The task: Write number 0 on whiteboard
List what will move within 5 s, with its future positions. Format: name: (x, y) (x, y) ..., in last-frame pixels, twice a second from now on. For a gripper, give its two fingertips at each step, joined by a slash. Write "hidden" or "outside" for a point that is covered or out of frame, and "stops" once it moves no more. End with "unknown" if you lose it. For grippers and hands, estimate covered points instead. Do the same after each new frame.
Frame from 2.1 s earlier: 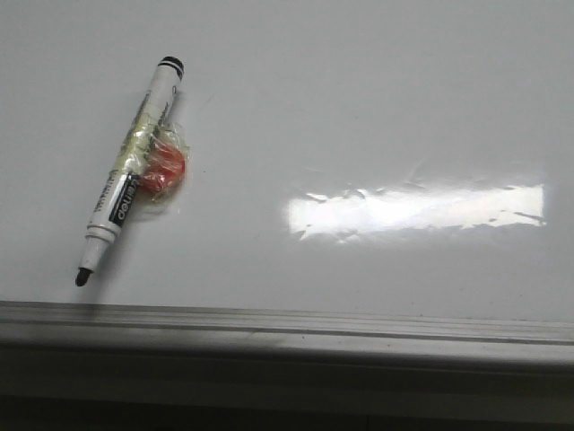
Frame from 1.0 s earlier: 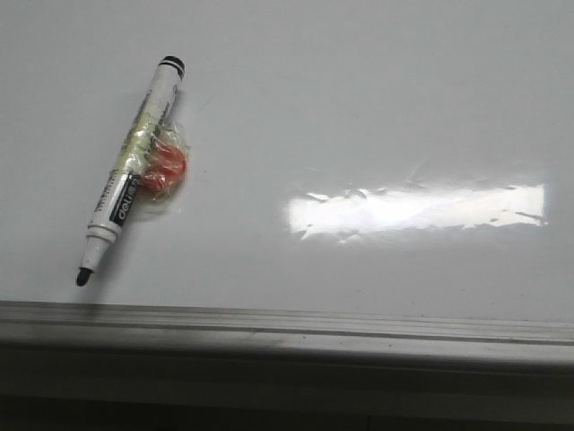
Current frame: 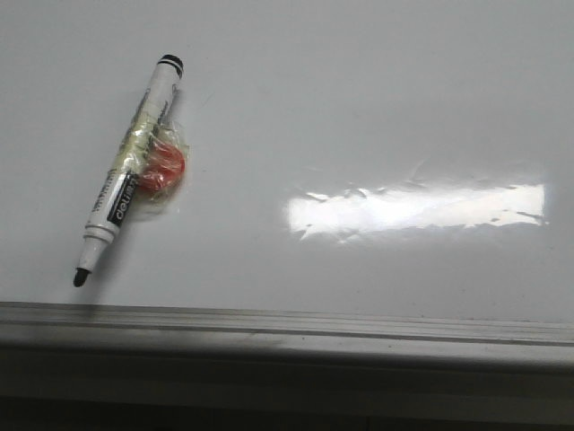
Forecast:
white marker with taped red magnet: (134, 169) (134, 169) (134, 169) (134, 169) (138, 168) (158, 87) (172, 22) (166, 24) (156, 38) (153, 43) (150, 46)
left gripper: outside outside outside (137, 175)/(72, 183) (159, 224)/(109, 224) (157, 167)/(116, 156) (154, 120)/(120, 100) (146, 121)/(114, 101) (133, 129)/(102, 108) (129, 133)/(98, 111) (124, 138)/(93, 115)
right gripper: outside outside outside outside outside outside outside outside (173, 41)/(170, 11) (157, 39)/(162, 10) (149, 46)/(156, 15)

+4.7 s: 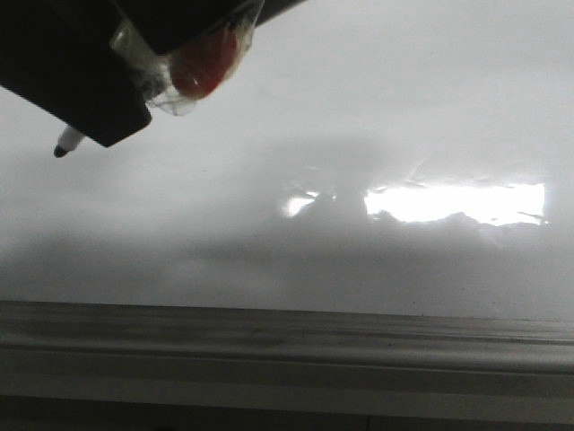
white marker with taped red magnet: (154, 43) (148, 48) (191, 34) (295, 17) (571, 0) (556, 2) (480, 17) (431, 31) (412, 40) (425, 91) (511, 103)
left gripper: (129, 133)/(99, 111) (120, 142)/(89, 118) outside outside outside outside outside outside outside outside outside
right gripper: (147, 38)/(157, 9) (151, 52)/(156, 20) (201, 41)/(203, 11) (241, 31)/(240, 4) outside outside (495, 26)/(490, 5) (439, 41)/(435, 15) (417, 49)/(413, 23) (437, 103)/(430, 74) (530, 116)/(518, 87)

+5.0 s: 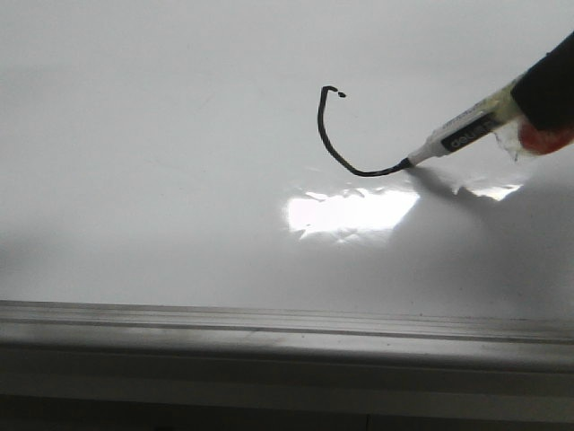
white marker with taped red magnet: (511, 103) (538, 35) (458, 2) (410, 38) hidden hidden (256, 0) (101, 0) (72, 0) (98, 0) (134, 0)
left gripper: outside outside outside outside outside outside outside outside (47, 3)/(4, 3) (104, 6)/(65, 1) (163, 9)/(128, 8)
right gripper: (530, 116)/(518, 87) (554, 43)/(545, 15) (474, 9)/(466, 0) (422, 52)/(413, 25) outside outside outside outside outside outside outside

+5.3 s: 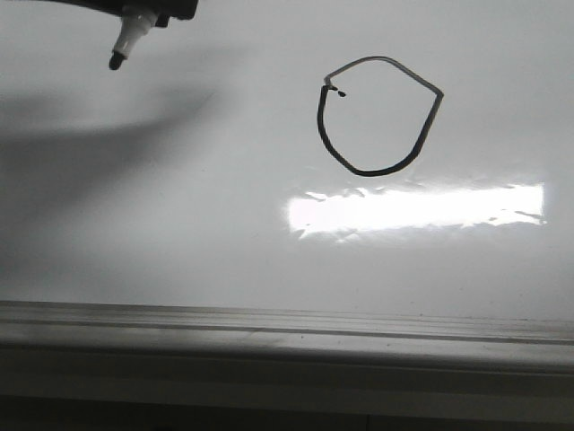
white marker with taped red magnet: (160, 0) (160, 15) (168, 22) (177, 29) stops
left gripper: (191, 11)/(161, 20) (172, 65)/(142, 75) (186, 57)/(146, 70) (200, 50)/(150, 66) (177, 10)/(113, 25) outside outside outside outside outside outside

